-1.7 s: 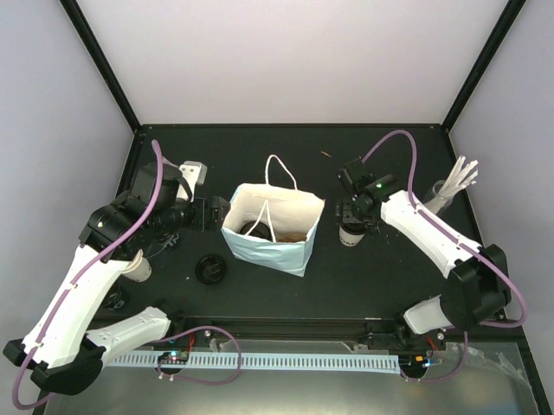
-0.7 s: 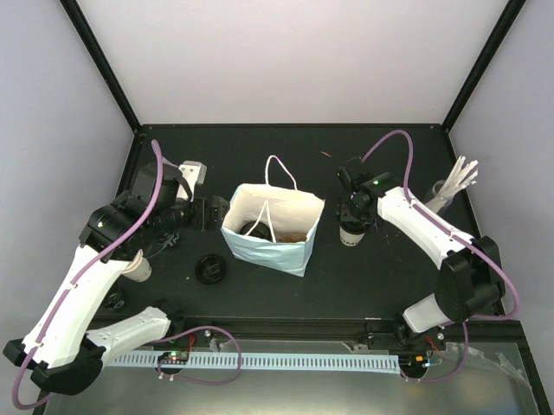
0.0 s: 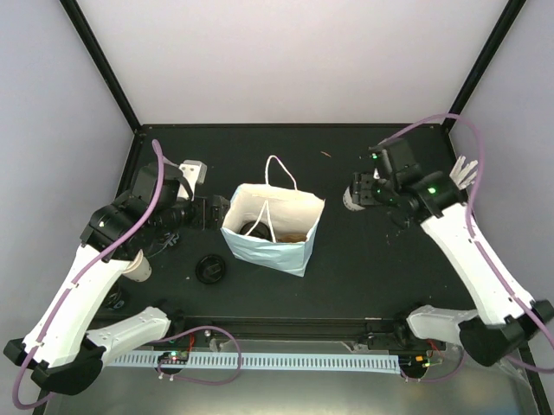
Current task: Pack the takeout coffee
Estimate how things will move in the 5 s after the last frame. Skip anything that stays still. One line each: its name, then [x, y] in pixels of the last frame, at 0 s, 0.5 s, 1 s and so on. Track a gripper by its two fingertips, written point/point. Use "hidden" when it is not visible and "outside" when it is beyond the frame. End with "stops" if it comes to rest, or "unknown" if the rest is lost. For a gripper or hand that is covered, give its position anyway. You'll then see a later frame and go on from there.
light blue paper bag: [273, 227] [273, 227] [273, 227] [272, 227] [272, 227] [272, 227] [272, 228] [272, 228] [274, 229] [276, 233] [280, 245]
white coffee cup with black lid: [357, 197] [344, 183] [321, 196] [300, 210] [294, 214] [293, 218] [294, 222] [293, 225] [294, 230] [297, 239] hidden
black-lidded coffee cup: [256, 236] [256, 236] [256, 236] [256, 236] [256, 236] [256, 236] [256, 236] [258, 236] [259, 236] [262, 239] [264, 250]
left gripper: [230, 203]/[227, 215] [232, 201]/[228, 213] [235, 200]/[231, 211] [239, 200]/[235, 210] [242, 199]/[238, 209] [240, 191]/[236, 200] [245, 191]/[241, 197] [245, 178]/[241, 185] [232, 153]/[228, 161] [229, 149]/[225, 155] [239, 161]/[235, 167]
right gripper: [357, 184]/[360, 207] [360, 172]/[354, 192] [345, 185]/[338, 206] [312, 196]/[305, 219] [298, 200]/[291, 224] [297, 205]/[288, 228] [298, 209]/[289, 232] [297, 212]/[288, 235] [298, 217]/[290, 241] [301, 227]/[293, 250] [302, 239]/[295, 262]

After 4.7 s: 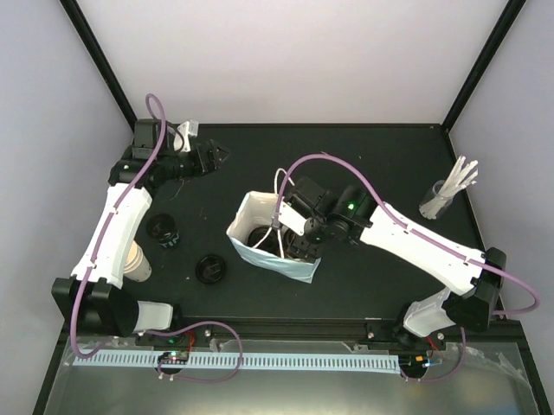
light blue paper bag: [278, 236] [283, 253] [288, 270] [292, 288] [291, 279] [289, 272] [287, 271] [289, 275] [289, 270] [280, 253] [279, 245]
black-lidded coffee cup: [263, 241] [265, 257] [268, 273] [270, 289] [273, 286] [271, 280] [266, 277] [268, 280] [267, 276] [262, 264] [260, 256]
left gripper: [231, 152]/[228, 158] [246, 169]/[242, 175] [260, 187]/[257, 193] [275, 204]/[271, 210] [292, 210]/[288, 216] [302, 217]/[298, 222] [302, 223]/[297, 227] [300, 226]/[295, 230] [297, 222]/[291, 226] [282, 178]/[277, 183] [265, 172]/[260, 177]
right gripper: [302, 232]/[293, 254] [302, 245]/[296, 268] [303, 257]/[299, 282] [303, 270]/[301, 296] [304, 264]/[303, 290] [302, 257]/[302, 283] [297, 255]/[299, 281] [298, 258]/[300, 284] [297, 254]/[300, 280] [293, 243]/[295, 267] [291, 238]/[292, 261]

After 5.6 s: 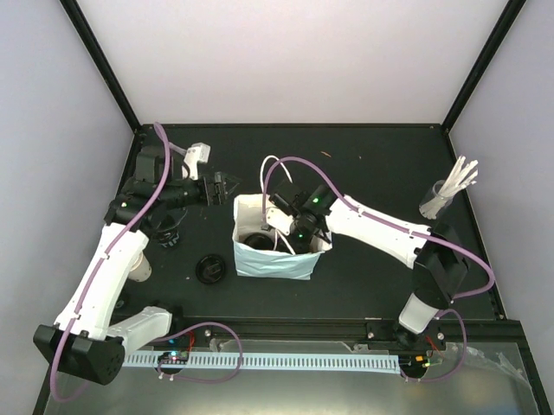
left gripper: [241, 180]/[237, 186] [237, 202]/[233, 208] [232, 205]/[229, 212] [245, 224]/[239, 230] [240, 225]/[233, 231] [235, 226]/[228, 231] stops

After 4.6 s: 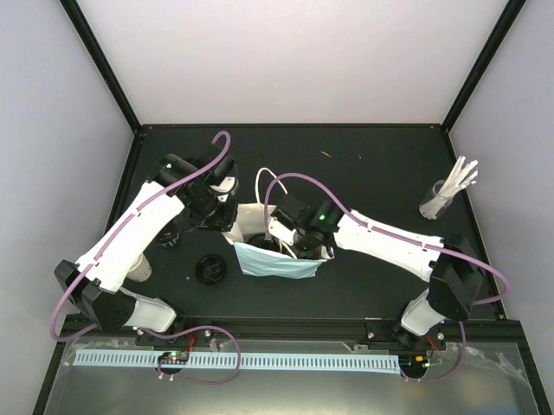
light blue paper bag: [278, 240] [278, 240] [278, 240] [279, 240] [282, 240] [285, 239] [286, 237] [279, 241] [274, 242] [270, 239] [270, 229]
white coffee cup with black lid: hidden hidden hidden hidden hidden hidden hidden hidden [290, 255] [284, 253] [283, 243]
black-lidded coffee cup: [262, 247] [262, 247] [262, 247] [264, 247] [269, 248] [273, 248] [274, 248] [265, 250] [258, 249] [253, 245] [254, 232]
left gripper: [232, 227]/[226, 231] [232, 227]/[226, 231] [232, 227]/[226, 231] [233, 227]/[227, 231] [235, 227]/[229, 230] [236, 226]/[230, 229] [235, 225]/[229, 228] [235, 223]/[229, 226] [236, 219]/[230, 222] [237, 214]/[231, 216] [241, 200]/[235, 201]
right gripper: [297, 236]/[295, 263] [297, 235]/[295, 264] [297, 235]/[295, 264] [298, 235]/[296, 263] [303, 234]/[300, 262] [306, 231]/[303, 260] [307, 227]/[303, 256] [302, 223]/[297, 253] [298, 220]/[293, 250] [294, 219]/[290, 247] [297, 207]/[289, 229]

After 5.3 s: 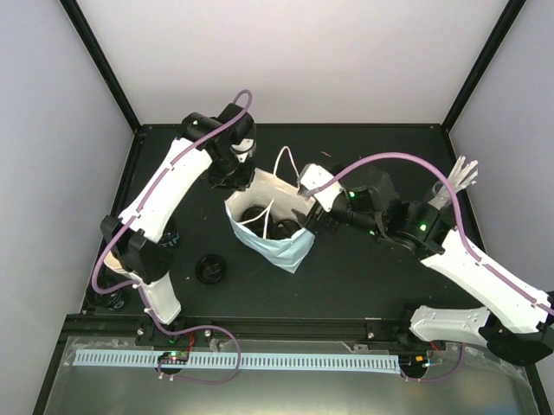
light blue paper bag: [273, 220] [279, 205] [280, 202] stops
white coffee cup with black lid: [286, 233] [291, 218] [291, 215] stops
black-lidded coffee cup: [256, 221] [264, 207] stops
left gripper: [246, 188]/[240, 189] [252, 173]/[246, 173] [238, 157]/[233, 165] [225, 141]/[220, 156] [211, 185]/[207, 202] [213, 209]/[209, 224] [216, 214]/[212, 230] [220, 217]/[215, 233] stops
right gripper: [303, 194]/[292, 211] [339, 179]/[328, 178] [346, 168]/[339, 182] [353, 158]/[349, 186] [366, 182]/[362, 210] [375, 175]/[368, 203] [399, 173]/[399, 196] [428, 175]/[438, 192] [441, 175]/[455, 188] [444, 175]/[454, 186] [447, 178]/[452, 183]

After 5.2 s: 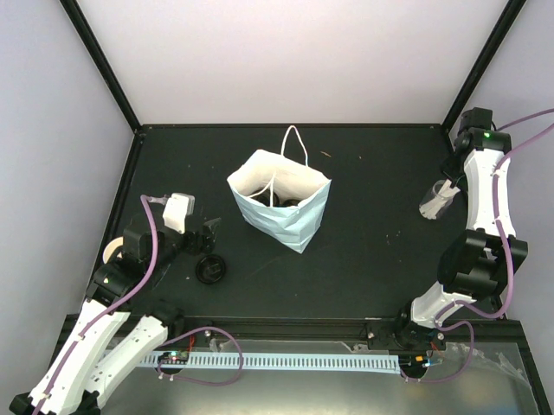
white paper-wrapped straw: [447, 186] [446, 186] [447, 183] [446, 174] [424, 150] [400, 126] [361, 110] [318, 128] [294, 148] [288, 151] [287, 159]
white paper-wrapped straw: [450, 188] [449, 188] [450, 185] [449, 177] [423, 156] [396, 136] [361, 123] [327, 141] [302, 161] [296, 161] [294, 165]
right gripper: [448, 179]/[452, 182] [451, 175]/[454, 178] [453, 169]/[456, 172] [454, 155]/[457, 159] [439, 140]/[441, 144] [422, 125]/[422, 129] [387, 108]/[386, 113] [350, 124]/[350, 129] [325, 142]/[325, 147] [315, 142]/[315, 147] [309, 145]/[310, 150]

